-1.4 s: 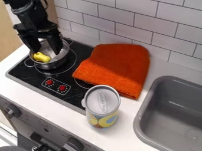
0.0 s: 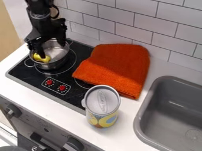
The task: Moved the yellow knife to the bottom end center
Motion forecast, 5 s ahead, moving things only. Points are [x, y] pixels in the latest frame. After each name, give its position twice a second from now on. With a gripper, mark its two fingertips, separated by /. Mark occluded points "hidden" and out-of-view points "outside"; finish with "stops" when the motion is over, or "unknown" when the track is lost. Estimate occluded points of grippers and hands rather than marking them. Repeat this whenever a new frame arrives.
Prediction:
yellow-handled toy knife: [45, 58] [45, 58] [44, 59] [47, 58] [50, 57] [51, 53] [49, 48] [47, 42] [44, 59] [42, 81] [40, 96]
black robot gripper: [43, 58]/[63, 46] [41, 62]/[59, 50] [42, 62]/[58, 51] [45, 62]/[57, 53] [48, 62]/[57, 56] [47, 59]/[56, 54] [45, 54]/[55, 49] [43, 50]/[53, 44] [39, 66]/[51, 60] [36, 87]/[48, 81] [33, 101]/[48, 94]

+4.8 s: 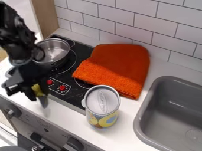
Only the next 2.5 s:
yellow-handled toy knife: [40, 94] [40, 99] [40, 103] [40, 105] stops
black robot gripper: [33, 100]/[46, 94] [33, 103]/[51, 94] [33, 106]/[56, 94] [31, 97]/[59, 86] [29, 81]/[60, 71] [31, 64]/[61, 58]

